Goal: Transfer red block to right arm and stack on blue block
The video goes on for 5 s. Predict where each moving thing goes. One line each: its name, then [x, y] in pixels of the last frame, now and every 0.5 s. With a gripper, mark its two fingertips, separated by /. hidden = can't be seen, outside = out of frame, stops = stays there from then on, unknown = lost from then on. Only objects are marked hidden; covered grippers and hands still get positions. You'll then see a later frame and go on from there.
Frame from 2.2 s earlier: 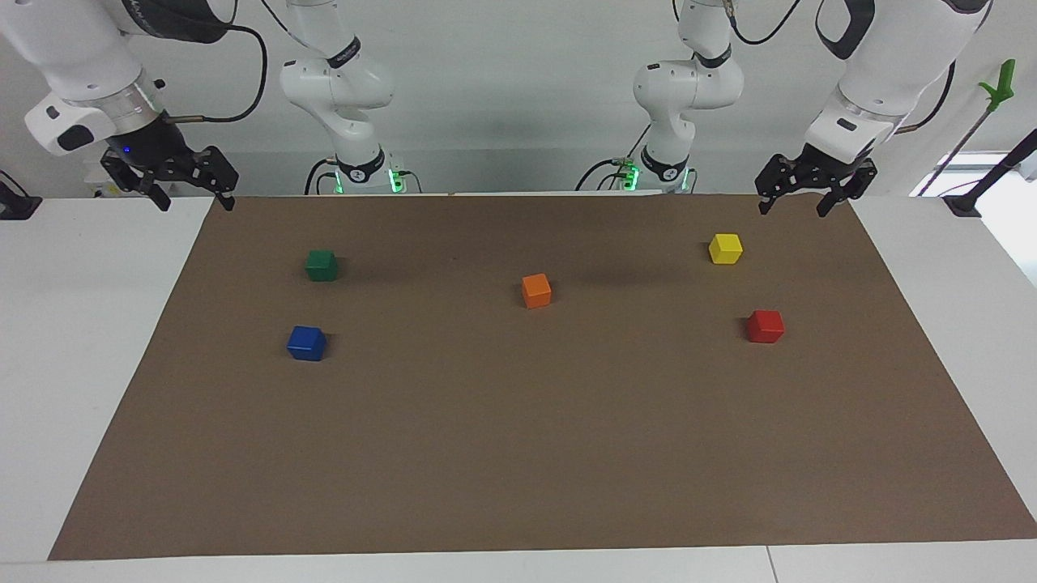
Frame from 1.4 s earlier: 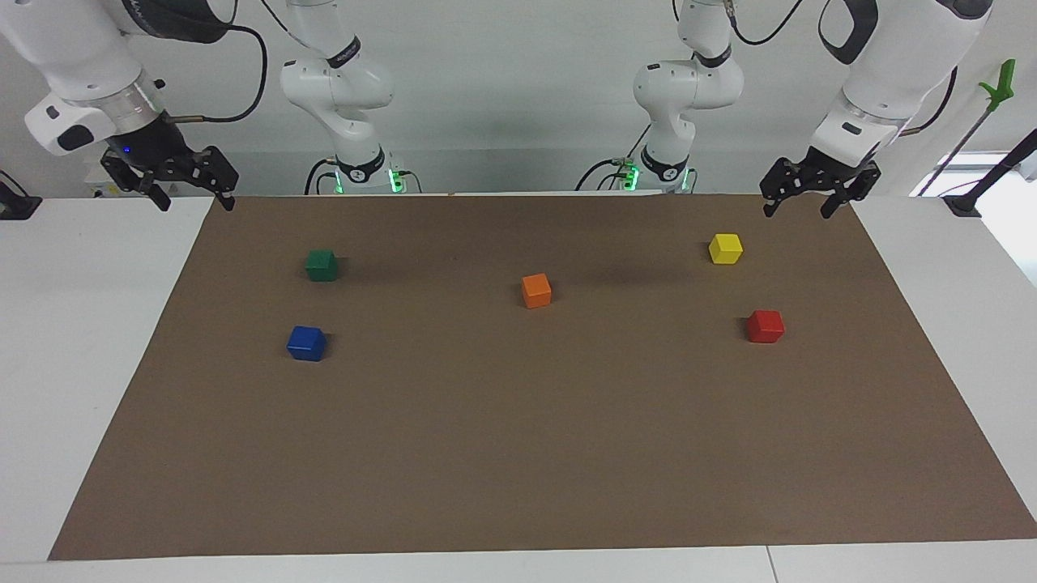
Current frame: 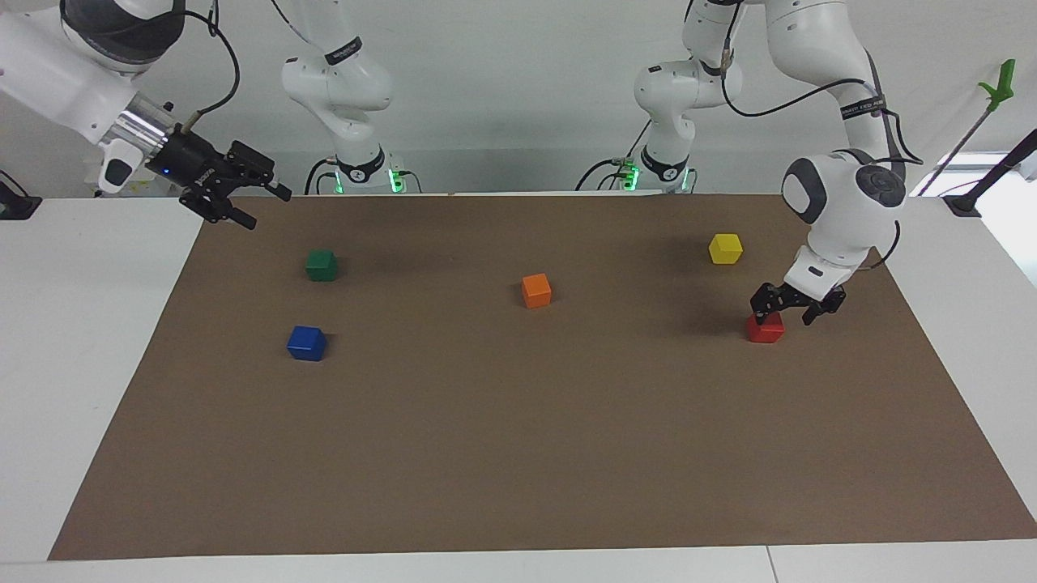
red block: [765, 325] [765, 326] [770, 327] [766, 319] [723, 289] [677, 236] [640, 191] [608, 175] [598, 180] stops
robot's left gripper: [762, 322]/[806, 322] [758, 334]/[801, 334] [764, 337]/[789, 337] [769, 334]/[792, 329] [734, 307]/[748, 292] [679, 260]/[685, 240] [652, 207]/[656, 184] [617, 200]/[621, 177] [607, 205]/[611, 182] stops
robot's right gripper: [257, 224]/[289, 198] [300, 230]/[314, 193] [350, 229]/[352, 188] [419, 214]/[406, 170] [476, 187]/[453, 143] [518, 177]/[488, 138] [543, 199]/[512, 164] [575, 203]/[545, 164] [589, 194]/[559, 155] [597, 194]/[566, 153] [599, 193]/[567, 151]

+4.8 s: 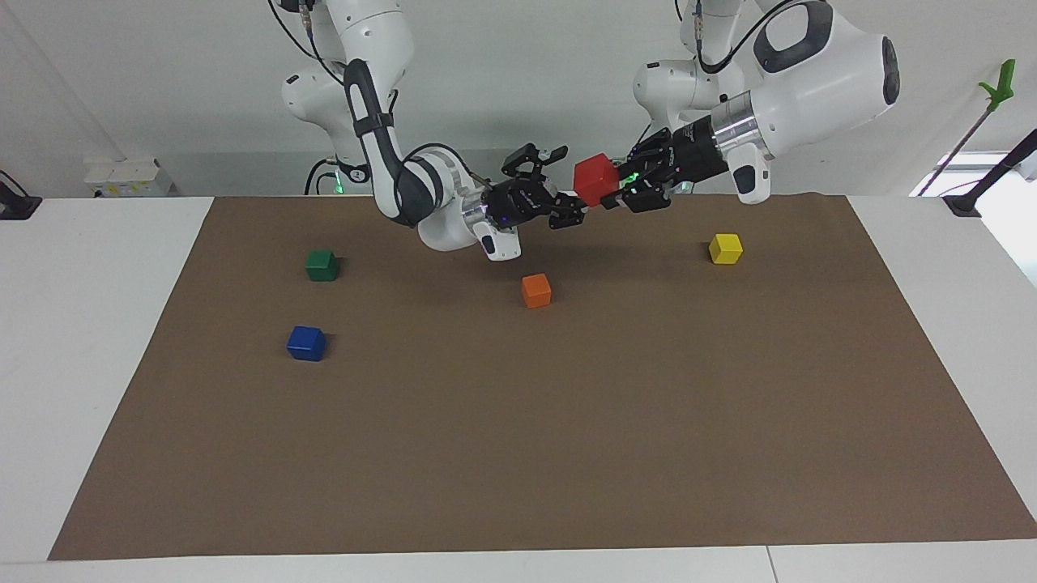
red block: [596, 180] [593, 177] [595, 178] [597, 179] [574, 203] [528, 237] [461, 248] [382, 254] [315, 258] [258, 265] [249, 288]
robot's left gripper: [605, 203]/[610, 180] [602, 201]/[607, 178] [604, 201]/[608, 179] [601, 206]/[609, 167] [602, 207]/[610, 168] [618, 205]/[624, 167] [659, 229]/[667, 192] [710, 244]/[727, 213] [755, 247]/[790, 230] [782, 245]/[832, 240] [788, 245]/[842, 242]
robot's right gripper: [598, 194]/[567, 152] [603, 188]/[584, 160] [605, 188]/[586, 161] [608, 187]/[590, 160] [592, 208]/[576, 182] [540, 249]/[527, 223] [470, 264]/[465, 237] [383, 266]/[386, 239] [310, 269]/[324, 247] [244, 272]/[269, 258] [239, 289]/[271, 287]

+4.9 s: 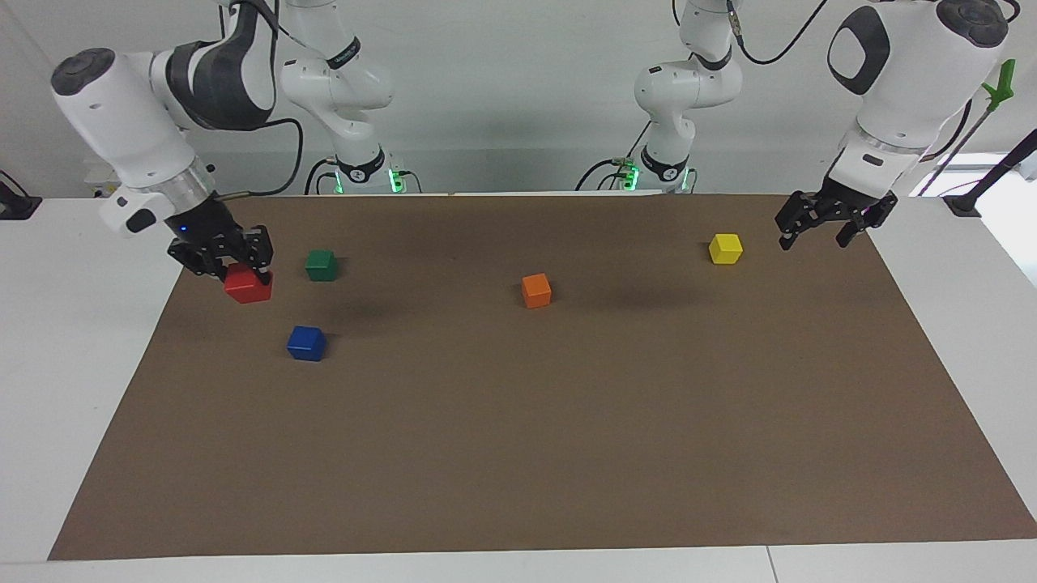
red block: [248, 283] [258, 317] [281, 333] [294, 338] stops
robot's left gripper: [787, 245]/[841, 241] [792, 246]/[847, 243] [792, 246]/[846, 244] [790, 247]/[845, 244] [784, 247]/[839, 245] [792, 239]/[849, 237] [784, 235]/[840, 235] [781, 232]/[836, 232] stops
robot's right gripper: [235, 286]/[266, 282] [244, 317]/[275, 318] [271, 335]/[299, 337] [283, 339]/[310, 341] [287, 339]/[313, 340] [280, 334]/[320, 338] [273, 331]/[318, 335] [211, 296]/[267, 298] [207, 232]/[265, 232] [204, 194]/[263, 194] [196, 204]/[257, 203]

